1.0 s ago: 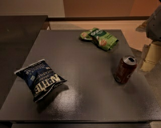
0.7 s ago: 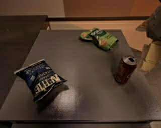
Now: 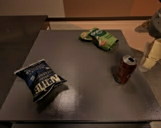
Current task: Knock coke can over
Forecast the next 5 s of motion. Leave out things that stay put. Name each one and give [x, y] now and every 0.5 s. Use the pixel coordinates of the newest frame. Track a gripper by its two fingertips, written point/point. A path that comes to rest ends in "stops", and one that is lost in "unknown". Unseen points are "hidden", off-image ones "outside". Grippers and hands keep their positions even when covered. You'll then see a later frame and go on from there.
red coke can: [126, 70] [126, 70] [126, 70] [126, 70] [126, 70] [125, 70] [125, 70] [122, 64] [117, 63] [114, 63] [111, 62]
robot gripper: [135, 30]/[142, 70] [135, 33]/[144, 74] [133, 39]/[142, 79] [129, 44]/[138, 83] [127, 46]/[135, 84] [124, 52]/[129, 79] [121, 56]/[124, 72] [117, 51]/[119, 66] [110, 50]/[112, 64] [105, 52]/[108, 66] [101, 52]/[105, 66]

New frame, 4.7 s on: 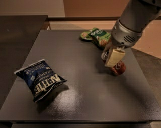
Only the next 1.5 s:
red coke can: [113, 63] [110, 62] [108, 61] [107, 61]
robot gripper: [104, 52]/[107, 66] [100, 53]/[104, 66] [97, 54]/[102, 67] [96, 54]/[101, 67]

